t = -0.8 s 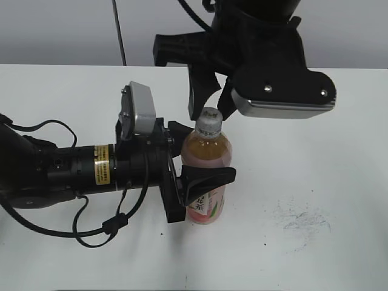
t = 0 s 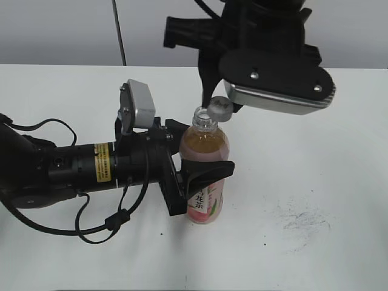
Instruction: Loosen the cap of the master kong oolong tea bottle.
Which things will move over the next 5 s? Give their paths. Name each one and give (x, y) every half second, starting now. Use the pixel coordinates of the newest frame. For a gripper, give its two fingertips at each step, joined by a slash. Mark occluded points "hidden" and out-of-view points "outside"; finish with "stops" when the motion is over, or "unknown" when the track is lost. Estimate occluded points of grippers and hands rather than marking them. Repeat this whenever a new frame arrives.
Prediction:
white bottle cap: (220, 109) (276, 83) hidden hidden hidden (295, 207) stops
robot's left gripper: (220, 142)/(230, 165) (220, 142)/(230, 165) (219, 141)/(230, 162) (218, 139)/(229, 160) (219, 139)/(230, 160) (219, 139)/(230, 162) (218, 138)/(232, 167) (214, 126)/(230, 153) (213, 89)/(231, 118) (206, 53)/(227, 86) (179, 32)/(205, 64)
robot's right gripper: (231, 102)/(208, 99) (293, 90)/(283, 76) (300, 155)/(309, 147) (296, 197)/(306, 190) (292, 215)/(304, 207) (282, 218)/(306, 205) (281, 207)/(307, 195) (281, 201)/(307, 189) stops

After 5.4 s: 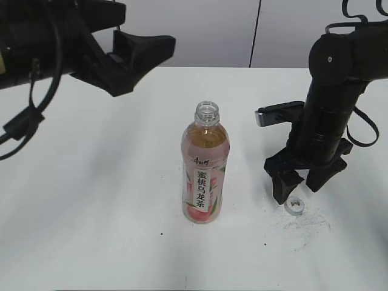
robot's left gripper: (129, 13)/(161, 37) (27, 78)/(67, 82) outside outside stops
robot's right gripper: (280, 199)/(307, 189) (285, 200)/(312, 189) (309, 176)/(340, 164) (382, 195)/outside outside stops

